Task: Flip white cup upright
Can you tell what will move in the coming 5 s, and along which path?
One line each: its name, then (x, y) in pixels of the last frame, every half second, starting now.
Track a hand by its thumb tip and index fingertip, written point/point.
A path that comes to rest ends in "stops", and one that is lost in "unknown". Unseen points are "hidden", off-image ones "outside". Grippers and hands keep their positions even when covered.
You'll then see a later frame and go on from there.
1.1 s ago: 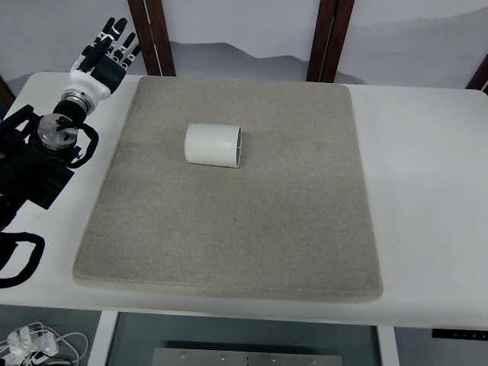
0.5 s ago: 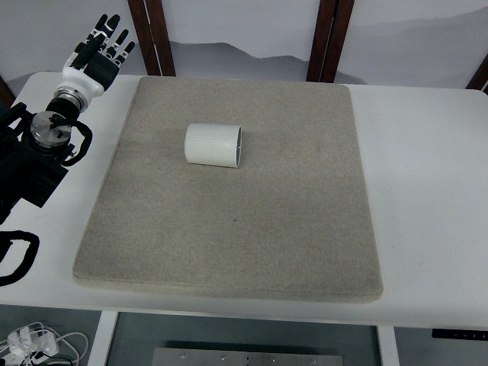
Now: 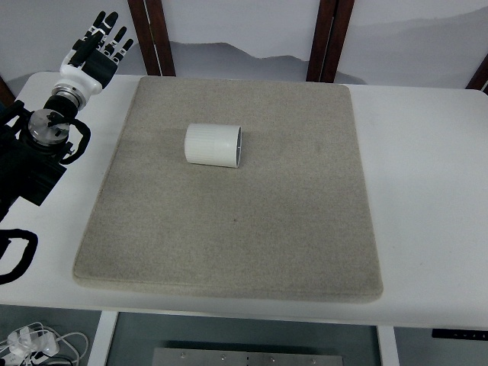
white cup: (213, 146) (213, 146) (213, 146) (213, 146) (213, 146) (213, 145) (213, 145) (217, 133) (223, 113) (214, 96) (208, 99)
black and white robot hand: (100, 33)/(103, 12) (128, 43)/(135, 9) (156, 69)/(170, 29) (183, 107)/(206, 64) (210, 145)/(243, 99) (218, 158)/(250, 119) (219, 161)/(247, 131) (223, 146)/(246, 116) (230, 119)/(245, 85) (214, 97)/(223, 61) (205, 100)/(211, 63)

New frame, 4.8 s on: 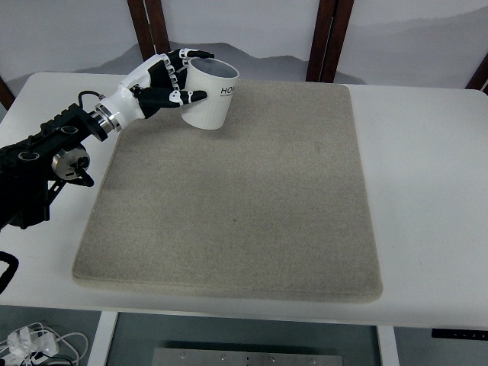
white cup: (209, 93) (206, 111) (202, 116) (198, 120) (196, 119) (200, 124) (195, 133) (194, 136) stops
black and white robot hand: (206, 95)/(213, 56) (204, 111)/(208, 76) (202, 117)/(203, 81) (200, 122)/(198, 87) (198, 121)/(194, 85) (201, 126)/(191, 78) (199, 108)/(190, 58) outside outside (96, 38)/(89, 1) (107, 50)/(111, 28)

